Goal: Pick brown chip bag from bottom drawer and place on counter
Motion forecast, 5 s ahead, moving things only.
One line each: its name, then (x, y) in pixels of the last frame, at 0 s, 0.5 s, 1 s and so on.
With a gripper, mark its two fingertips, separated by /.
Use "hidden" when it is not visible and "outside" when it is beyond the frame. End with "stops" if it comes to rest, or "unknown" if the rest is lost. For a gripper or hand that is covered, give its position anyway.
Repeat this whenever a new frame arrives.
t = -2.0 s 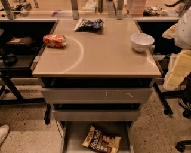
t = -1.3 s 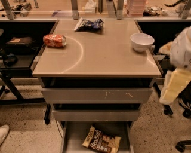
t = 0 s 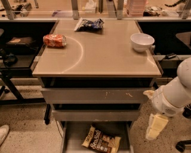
robot gripper: (144, 93)/(148, 138) (138, 109)/(139, 149) (132, 116)/(128, 151) (130, 117)/(126, 151) (125, 120)/(119, 152) (122, 123)/(116, 152) (121, 125)/(114, 152) (116, 129)/(111, 152) (112, 134)/(108, 152) (110, 135)/(107, 152) (109, 137)/(106, 152)

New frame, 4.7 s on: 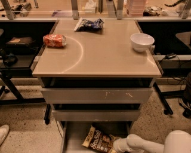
brown chip bag: (102, 141) (101, 141) (101, 142) (103, 144) (107, 145) (111, 145) (113, 144) (113, 142) (110, 137) (116, 127) (122, 117)
robot gripper: (110, 135)/(107, 152) (108, 138)/(106, 151) (106, 141)/(105, 148) (108, 143)/(107, 148) (112, 143)/(111, 148) (117, 143)/(117, 147) (119, 142)/(119, 147) (119, 140)/(119, 145) (116, 136)/(117, 140) (125, 125)/(125, 131) (133, 114)/(134, 122)

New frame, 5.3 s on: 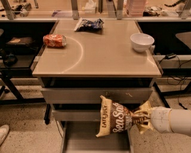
brown chip bag: (122, 117) (120, 108) (118, 91) (116, 76) (116, 73) (111, 63) (104, 48) (100, 40) (100, 35) (102, 36) (103, 37)
robot gripper: (133, 114)/(134, 122) (132, 104)/(133, 113) (130, 86)/(131, 96) (129, 69)/(130, 80) (128, 67)/(130, 77) (122, 57)/(123, 66) (114, 44)/(115, 51) (109, 37)/(110, 44) (111, 36)/(111, 42) (113, 38)/(111, 44) (113, 38)/(111, 45)

